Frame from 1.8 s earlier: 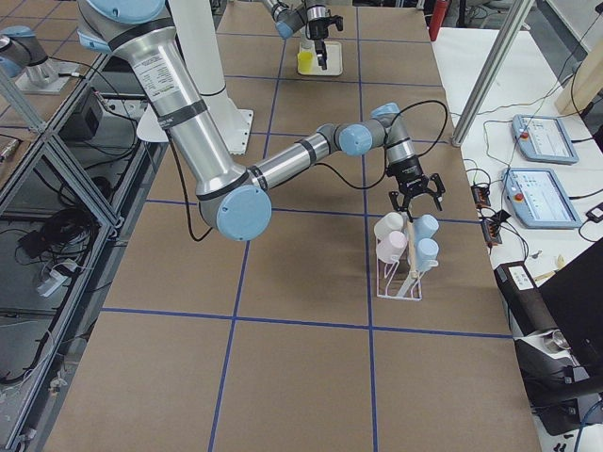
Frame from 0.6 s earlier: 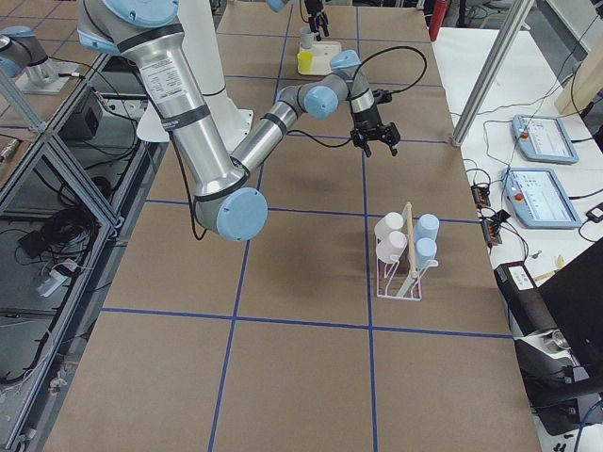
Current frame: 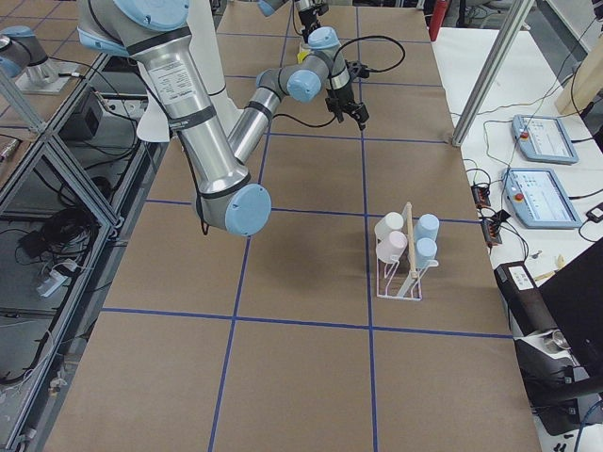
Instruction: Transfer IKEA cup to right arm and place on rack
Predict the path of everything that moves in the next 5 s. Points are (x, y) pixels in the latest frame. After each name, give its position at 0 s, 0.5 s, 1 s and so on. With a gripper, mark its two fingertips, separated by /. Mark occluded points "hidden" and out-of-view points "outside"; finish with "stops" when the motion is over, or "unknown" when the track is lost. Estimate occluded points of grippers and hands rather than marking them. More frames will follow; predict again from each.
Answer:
yellow cup: (304, 60) (304, 60) (304, 60) (304, 60) hidden hidden (314, 43) (314, 53) (314, 62) (314, 66) (314, 68)
robot's left gripper: (322, 46)/(315, 52) (318, 52)/(311, 59) (314, 56)/(314, 57) (318, 47)/(318, 47) (324, 45)/(324, 45) (324, 44)/(324, 44) (319, 49)/(319, 49) (321, 57)/(321, 57) (316, 64)/(316, 64) (316, 68)/(316, 67) (316, 69)/(316, 69)
robot's right gripper: (342, 122)/(361, 129) (327, 112)/(347, 122) (327, 112)/(346, 122) (328, 109)/(348, 119) (331, 104)/(350, 115) (321, 93)/(340, 102) (306, 81)/(325, 89) (298, 78)/(318, 87) (297, 76)/(318, 83) stops

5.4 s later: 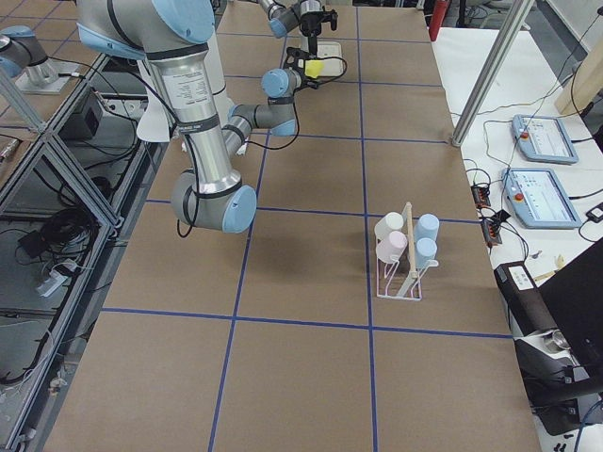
yellow cup: (314, 68) (314, 73) (323, 95) (339, 137) (357, 189) (373, 227) (382, 243) (387, 249) (392, 254) stops
robot's left gripper: (316, 69)/(316, 68) (318, 67)/(317, 62) (326, 61)/(322, 55) (331, 53)/(325, 50) stops
robot's right gripper: (301, 76)/(316, 81) (301, 79)/(316, 84) (307, 98)/(322, 103) (331, 147)/(345, 151) (347, 199)/(364, 197) (365, 244)/(387, 237) (383, 255)/(403, 242) (392, 263)/(409, 248) (391, 263)/(407, 248) (391, 265)/(406, 251) (399, 264)/(414, 250)

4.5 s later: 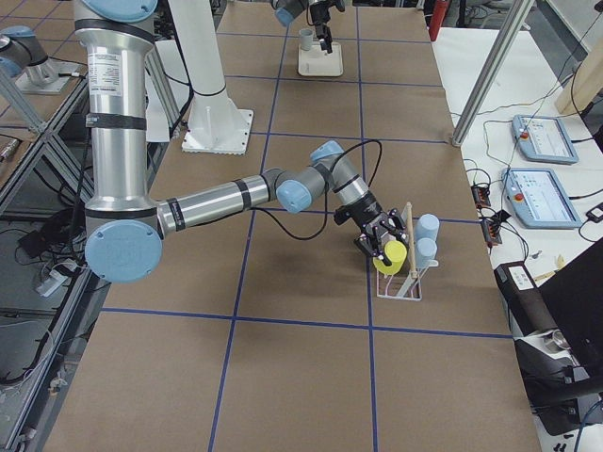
robot's left gripper: (331, 54)/(326, 51) (331, 54)/(326, 51) (331, 55)/(326, 52) (331, 55)/(326, 52) (331, 54)/(326, 51) (331, 55)/(326, 52) (331, 55)/(326, 52) (331, 55)/(326, 52) (331, 55)/(326, 52) (331, 53)/(325, 50) (335, 36)/(327, 38)
robot's right gripper: (391, 265)/(406, 251) (399, 264)/(414, 250) (400, 264)/(414, 250) (398, 266)/(412, 252) (396, 267)/(411, 253) (395, 266)/(410, 253) (395, 266)/(410, 253) (395, 266)/(410, 253) (393, 265)/(411, 248) (392, 258)/(413, 238) (383, 243)/(408, 224)

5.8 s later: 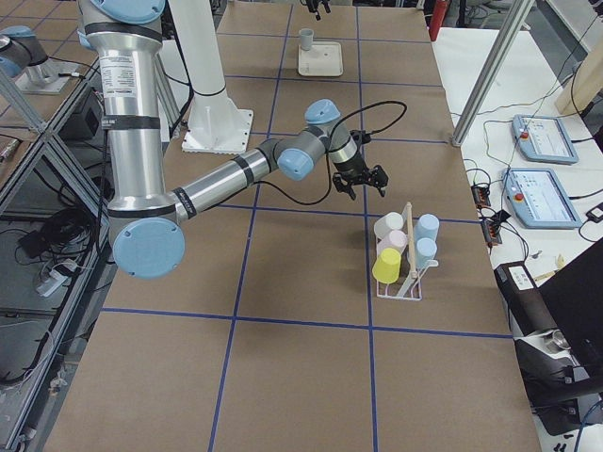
grey cup: (306, 39) (306, 39) (306, 39) (306, 39) (306, 39) (308, 38) (310, 38) (316, 40) (323, 42) (330, 44) (326, 56)
robot's left gripper: (330, 15)/(321, 21) (320, 14)/(312, 21) (318, 15)/(311, 23) (319, 23)/(310, 30) (316, 29)/(309, 34) (313, 34)/(312, 34) (314, 32)/(314, 32) (330, 35)/(329, 35) (336, 34)/(336, 34) (336, 44)/(336, 44) (334, 61)/(334, 60)
robot's right gripper: (357, 200)/(383, 196) (339, 164)/(362, 173) (333, 160)/(355, 171) (331, 162)/(353, 173) (331, 163)/(353, 174) (331, 163)/(353, 173) (331, 161)/(353, 171) (330, 161)/(352, 171) (320, 141)/(342, 150) (314, 110)/(335, 117) (306, 94)/(326, 101)

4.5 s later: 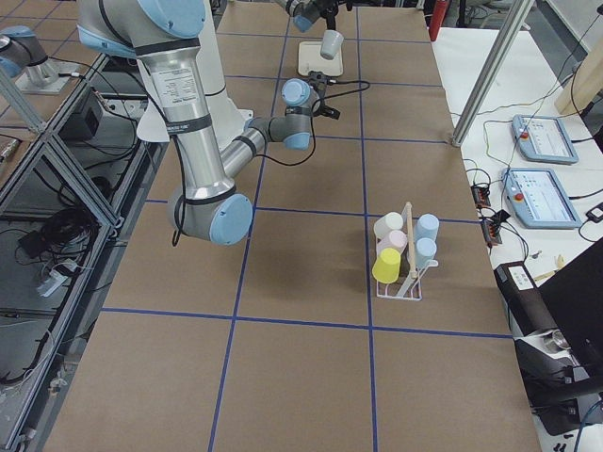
grey cup: (331, 44) (326, 56) (320, 69) (317, 75) (315, 75) (315, 74) (315, 74) (316, 74) (326, 82) (351, 107) (384, 142)
robot's left gripper: (335, 44)/(335, 44) (334, 61)/(334, 61) (324, 73)/(324, 73) (319, 77)/(319, 77) (317, 78)/(317, 78) (317, 78)/(317, 78) (317, 78)/(317, 78) (319, 78)/(319, 74) (333, 68)/(330, 60) (345, 55)/(340, 54) (348, 50)/(340, 52)
robot's right gripper: (314, 110)/(334, 117) (306, 94)/(326, 101) (304, 89)/(324, 96) (304, 87)/(324, 94) (303, 86)/(323, 92) (304, 85)/(323, 92) (306, 85)/(321, 90) (306, 85)/(320, 90) (311, 91)/(326, 96) (340, 114)/(354, 119) (373, 148)/(391, 149)

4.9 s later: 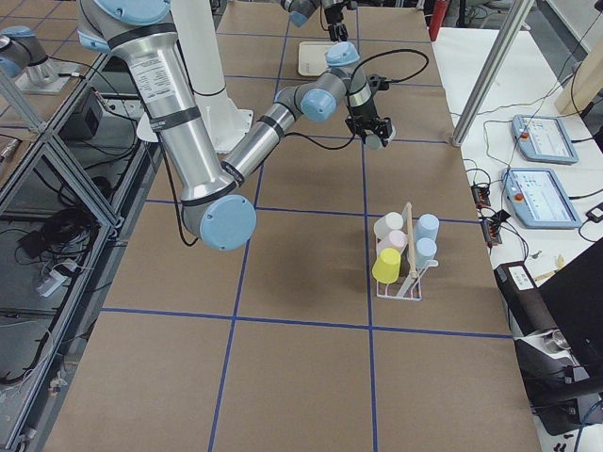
grey cup: (379, 137) (420, 176) (438, 205) (441, 227) (444, 249) (442, 257) (439, 259) (436, 261) stops
robot's right gripper: (368, 143)/(386, 146) (410, 185)/(433, 178) (448, 232)/(471, 219) (453, 249)/(472, 235) (445, 261)/(464, 248) (439, 264)/(457, 251) (435, 268)/(452, 255) stops

